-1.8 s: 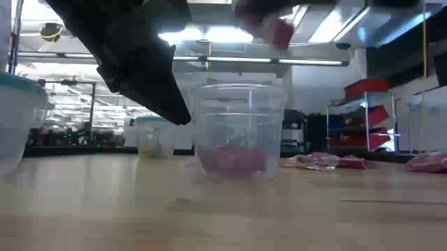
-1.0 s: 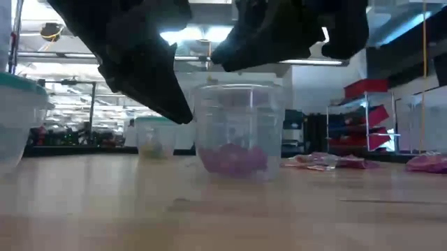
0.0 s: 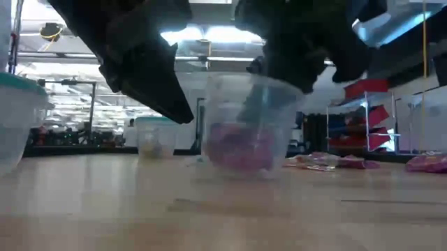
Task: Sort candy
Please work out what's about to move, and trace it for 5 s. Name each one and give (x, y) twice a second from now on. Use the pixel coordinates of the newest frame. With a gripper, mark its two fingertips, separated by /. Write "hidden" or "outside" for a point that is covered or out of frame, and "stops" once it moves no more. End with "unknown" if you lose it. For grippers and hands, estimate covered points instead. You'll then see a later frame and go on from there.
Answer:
clear plastic tub: (251, 124) (247, 127) (242, 129) (240, 130) (240, 130) (240, 130) (241, 130) (241, 130) (241, 129) (241, 131) (245, 129)
purple candy packet: (355, 163) (355, 163) (355, 163) (355, 163) (353, 163) (325, 96) (281, 87) (243, 79) (241, 109) (249, 115) (253, 121)
robot's left gripper: (184, 121)/(190, 121) (186, 121)/(192, 121) (177, 119)/(182, 119) (180, 115)/(185, 115) (183, 116)/(189, 115) (179, 115)/(185, 114) (181, 114)/(186, 114) (180, 114)/(186, 113) (182, 112)/(187, 110) (183, 111)/(188, 110) (187, 109)/(193, 107)
robot's right gripper: (241, 122)/(241, 122) (232, 99)/(232, 99) (335, 94)/(332, 93) (354, 165)/(351, 153) (348, 170)/(348, 170) (320, 64)/(320, 64) (254, 11)/(254, 11) (243, 55)/(243, 55) (229, 81)/(229, 81) (229, 59)/(225, 56) (244, 112)/(243, 112)

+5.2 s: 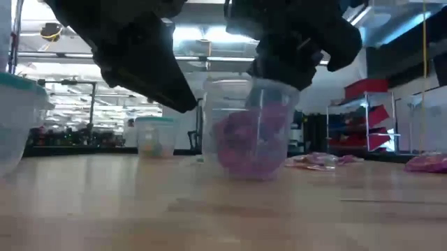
purple candy packet: (320, 158) (320, 158) (320, 158) (320, 158) (320, 158) (321, 148) (313, 91) (272, 38) (260, 66) (249, 93) (250, 101)
robot's left gripper: (187, 109)/(193, 107) (189, 109)/(195, 107) (180, 106)/(185, 104) (181, 102)/(186, 100) (184, 103)/(189, 101) stops
robot's right gripper: (244, 126)/(244, 126) (232, 101)/(232, 101) (332, 107)/(326, 105) (368, 162)/(358, 151) (347, 166)/(341, 158) (347, 160)/(347, 160) (334, 92)/(334, 92) (300, 67)/(300, 67) (276, 93)/(276, 93) (282, 88)/(275, 90) (231, 52)/(230, 54)

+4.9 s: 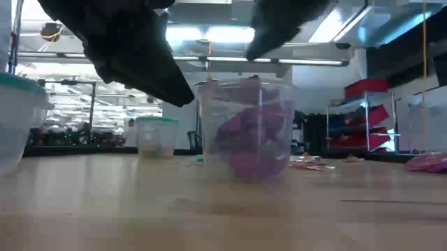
purple candy packet: (247, 144) (249, 152) stops
purple candy packet: (255, 124) (254, 140) stops
purple candy packet: (249, 93) (255, 131) (261, 125) (261, 125) (261, 125) (261, 125) (261, 125) (261, 125) (261, 125) (260, 126) (257, 130)
purple candy packet: (430, 163) (430, 163) (430, 163) (430, 163) (430, 163) (417, 157) (353, 117) (289, 77) (265, 88) (263, 101) (255, 117)
robot's left gripper: (185, 103)/(191, 101) (184, 103)/(190, 101) (185, 103)/(191, 101) (179, 100)/(184, 98) (184, 100)/(189, 99) (195, 93)/(202, 90) stops
robot's right gripper: (253, 50)/(249, 56) (232, 136)/(232, 136) (254, 54)/(251, 57) (378, 93)/(366, 91) (428, 169)/(416, 158) (424, 169)/(422, 166) (343, 90)/(343, 90) (259, 26)/(259, 26) (244, 83)/(243, 82) (244, 46)/(235, 44) (256, 110)/(256, 110)

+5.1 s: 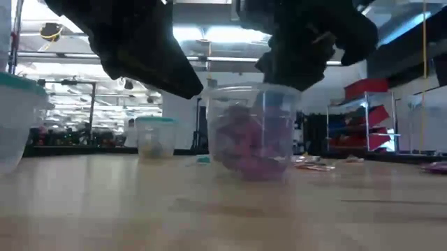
clear plastic tub: (252, 131) (249, 131) (251, 131) (251, 131) (251, 131) (251, 131) (251, 131) (251, 131) (256, 132) (262, 132) (260, 132)
purple candy packet: (251, 153) (250, 153) (250, 153) (250, 153) (250, 153) (250, 153) (250, 153) (250, 154) (255, 155) (260, 154) (259, 155)
purple candy packet: (253, 121) (252, 118) (252, 118) (252, 118) (252, 118) (252, 118) (252, 118) (252, 119) (256, 121) (262, 122) (260, 124)
purple candy packet: hidden hidden hidden hidden hidden hidden hidden (249, 64) (253, 104) (260, 104) (258, 110)
robot's left gripper: (193, 94)/(199, 91) (193, 94)/(199, 91) (192, 93)/(199, 90) (192, 93)/(199, 89) (194, 93)/(200, 90) (200, 77)/(205, 73) outside outside outside outside outside
robot's right gripper: (256, 118)/(256, 118) (248, 89)/(247, 90) (325, 64)/(313, 69) outside outside outside (354, 44)/(354, 44) (264, 40)/(264, 40) (287, 91)/(285, 90) (259, 49)/(252, 50) (258, 125)/(257, 125)

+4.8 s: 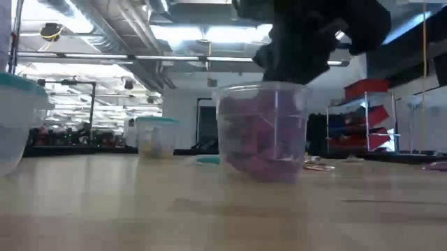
purple candy packet: hidden hidden hidden hidden hidden hidden hidden (346, 183) (337, 177) (343, 150) (342, 151)
robot's left gripper: outside outside outside outside (203, 4)/outside outside outside stops
robot's right gripper: (260, 112)/(259, 112) (250, 93)/(248, 94) (378, 84)/(363, 83) outside outside outside (411, 118)/(403, 123) outside/(382, 162) (376, 230)/(353, 216) (373, 156)/(373, 156) (349, 50)/(349, 50)

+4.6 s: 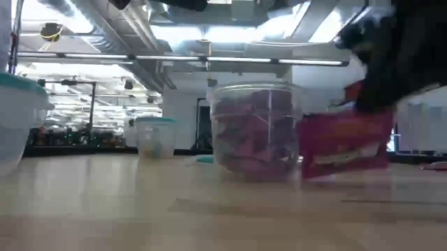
purple candy packet: (256, 123) (256, 123) (256, 123) (256, 123) (256, 123) (256, 123) (256, 123) (261, 127) stops
purple candy packet: (254, 108) (254, 108) (254, 108) (254, 108) (254, 109) (254, 109) (254, 110) (261, 119) (261, 118) (262, 121) (264, 121)
purple candy packet: (344, 144) (342, 153) (339, 162) (337, 172) (310, 143) (283, 115) (256, 86) (267, 104) (269, 99) (269, 105) (271, 103)
robot's right gripper: (370, 114)/(370, 114) (334, 43)/(334, 43) (322, 58)/(321, 58) (365, 171)/(337, 161) (347, 181)/(345, 181) (316, 62)/(316, 62) (252, 83)/(252, 83) (266, 92)/(262, 92) (264, 101)/(258, 101) (254, 120)/(253, 120) (257, 100)/(253, 100)

